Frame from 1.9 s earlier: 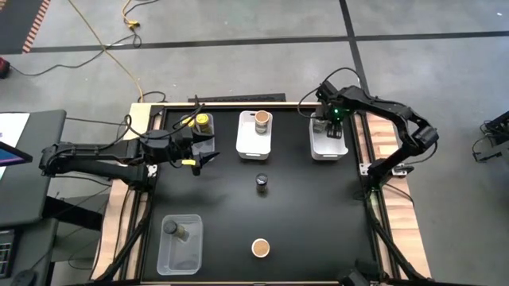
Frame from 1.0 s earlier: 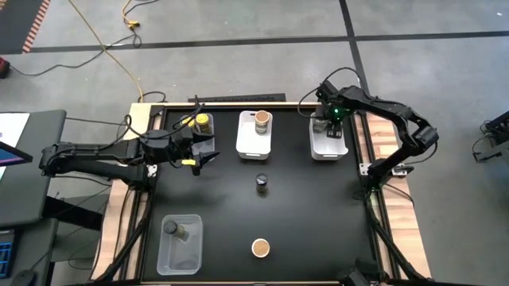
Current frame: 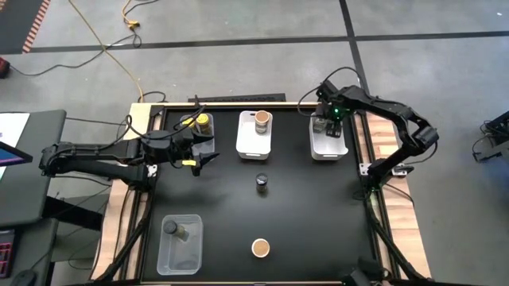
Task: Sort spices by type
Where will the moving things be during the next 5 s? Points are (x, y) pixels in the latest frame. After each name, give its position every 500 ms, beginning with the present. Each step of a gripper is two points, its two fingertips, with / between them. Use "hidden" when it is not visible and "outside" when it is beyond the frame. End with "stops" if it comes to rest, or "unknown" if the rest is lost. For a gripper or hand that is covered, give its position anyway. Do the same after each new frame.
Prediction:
robot's right gripper: (332, 128)/(335, 115) (333, 128)/(338, 112) (335, 120)/(343, 104) (325, 119)/(333, 102) (319, 123)/(324, 105) (322, 122)/(326, 104) (326, 120)/(331, 102) (325, 119)/(331, 101) (337, 121)/(351, 107) (336, 134)/(354, 128) (337, 129)/(355, 126)

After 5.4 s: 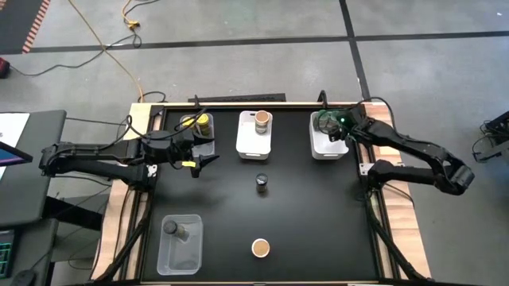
robot's right gripper: (336, 128)/(354, 125) (340, 126)/(358, 123) (336, 127)/(354, 123) (338, 125)/(357, 122) (342, 131)/(360, 130) (334, 127)/(352, 126) (334, 125)/(352, 125) (338, 125)/(357, 126) (342, 129)/(361, 128) (326, 124)/(342, 121) (298, 152)/(313, 148)

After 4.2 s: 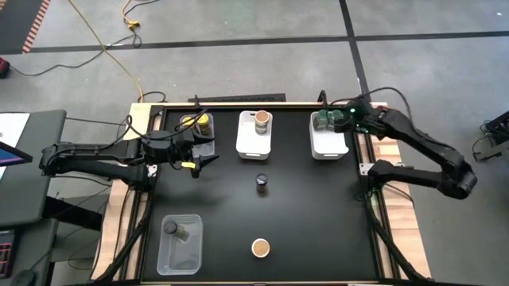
robot's left gripper: (215, 140)/(220, 155) (215, 140)/(220, 155) (215, 140)/(220, 155) (214, 142)/(219, 157) (213, 144)/(217, 159) (218, 154)/(224, 171) (243, 191)/(253, 208) (253, 216)/(267, 229) (258, 215)/(272, 228) (267, 208)/(281, 220) (266, 205)/(283, 221)
robot's right gripper: (340, 122)/(359, 122) (317, 135)/(332, 131) (291, 164)/(306, 160) (295, 199)/(311, 197) (296, 213)/(313, 210) (304, 217)/(319, 208) (332, 231)/(345, 218) (337, 231)/(348, 217) stops

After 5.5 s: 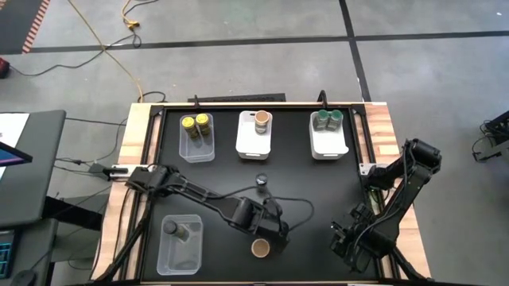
tan-capped spice jar: (260, 248) (259, 253) (259, 254) (259, 254) hidden hidden hidden (246, 134) (248, 126) (250, 119) (250, 121)
robot's left gripper: (265, 223)/(281, 239) (262, 242)/(276, 261) (253, 246)/(267, 265) (251, 246)/(265, 264) (252, 249)/(262, 262) (246, 233)/(255, 247) (234, 157)/(240, 172) (241, 123)/(242, 136) (246, 123)/(248, 135) (247, 117)/(249, 128) (245, 122)/(248, 133)
robot's right gripper: (335, 233)/(346, 218) (334, 234)/(345, 219) (333, 235)/(344, 220) (333, 235)/(344, 221) (333, 235)/(344, 221) (331, 235)/(342, 220) (320, 222)/(333, 210) (311, 204)/(327, 196) (307, 200)/(324, 195) stops

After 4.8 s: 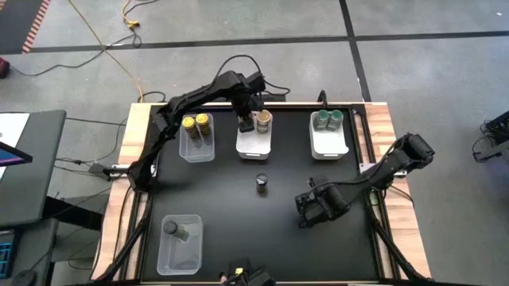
robot's left gripper: (246, 118)/(249, 129) (248, 119)/(251, 130) (245, 120)/(249, 131) (246, 118)/(249, 129) (245, 116)/(249, 128) (244, 115)/(248, 129) (240, 111)/(245, 125) (238, 114)/(245, 129) (262, 173)/(265, 194) (248, 195)/(249, 215) (224, 183)/(224, 202)
robot's right gripper: (307, 197)/(324, 193) (307, 196)/(324, 192) (307, 196)/(324, 192) (307, 196)/(324, 192) (306, 196)/(323, 193) (306, 196)/(323, 193) (306, 196)/(323, 192) (307, 198)/(323, 192) (306, 215)/(319, 204) (291, 225)/(300, 211) (278, 202)/(290, 192)

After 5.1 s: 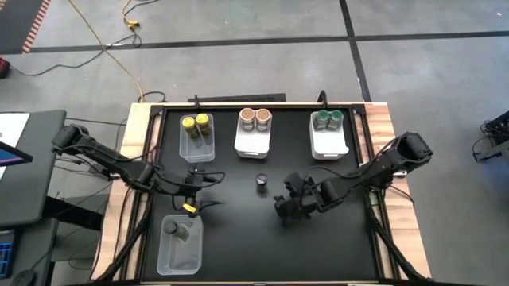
black-capped spice jar: (262, 183) (262, 183) hidden (248, 183) (247, 182) (247, 184) (247, 184) hidden (251, 180) (243, 177) (230, 172)
robot's left gripper: (222, 183)/(221, 202) (212, 182)/(209, 201) (211, 183)/(207, 202) (211, 184)/(207, 202) (210, 185)/(207, 202) (220, 184)/(221, 200) (242, 181)/(248, 197) (237, 177)/(245, 191) (239, 180)/(243, 189) (240, 178)/(240, 189) (228, 180)/(224, 187)
robot's right gripper: (273, 198)/(285, 188) (257, 189)/(269, 179) (251, 182)/(264, 172) (252, 188)/(264, 179) (269, 189)/(281, 178) (281, 205)/(293, 195) (297, 208)/(308, 196) (303, 210)/(312, 197) (299, 209)/(308, 196) (297, 200)/(306, 186) (273, 195)/(276, 182)

